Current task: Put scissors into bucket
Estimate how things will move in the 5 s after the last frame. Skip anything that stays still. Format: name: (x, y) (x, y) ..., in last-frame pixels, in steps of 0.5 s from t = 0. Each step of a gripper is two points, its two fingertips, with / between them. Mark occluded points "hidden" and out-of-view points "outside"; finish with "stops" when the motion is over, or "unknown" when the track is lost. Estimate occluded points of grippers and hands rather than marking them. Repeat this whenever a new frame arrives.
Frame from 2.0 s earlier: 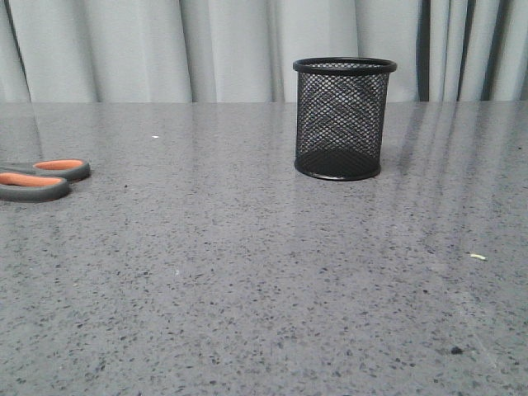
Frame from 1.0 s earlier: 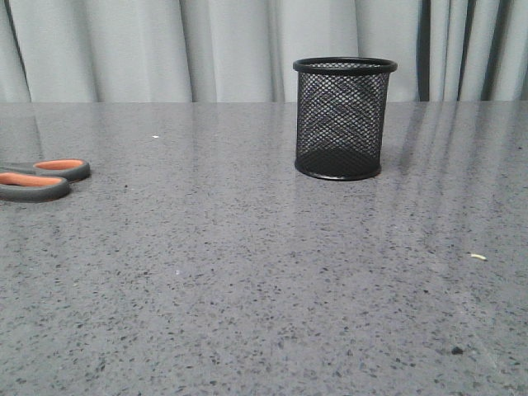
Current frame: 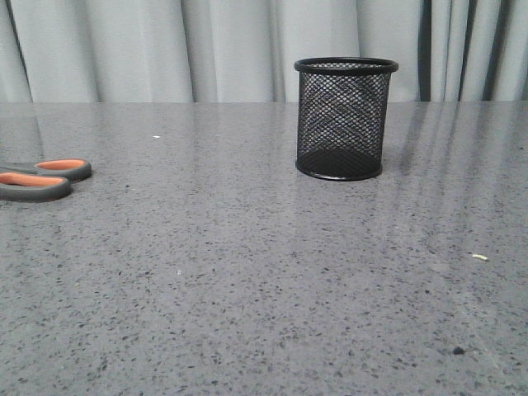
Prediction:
grey and orange scissors: (25, 178) (25, 178) (25, 178) (25, 178) (25, 178) (25, 178) (25, 178) (25, 178) (25, 180) (29, 146) (35, 21)
left gripper: outside outside outside outside outside outside (7, 127)/(0, 136) (18, 161)/(0, 180) (11, 169)/(0, 183) (7, 139)/(0, 153) (10, 18)/(0, 39)

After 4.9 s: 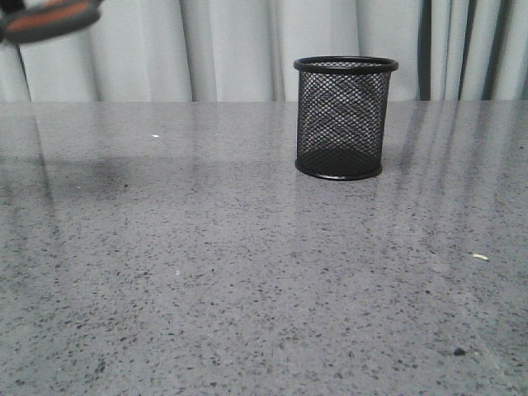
grey and orange scissors: (35, 21) hidden hidden hidden hidden hidden hidden (384, 22) (360, 26) (360, 66) (360, 66)
black mesh bucket: (342, 118) (342, 118) (342, 118) (342, 118) (342, 118) (342, 118) (342, 118) (342, 118) (330, 117) stops

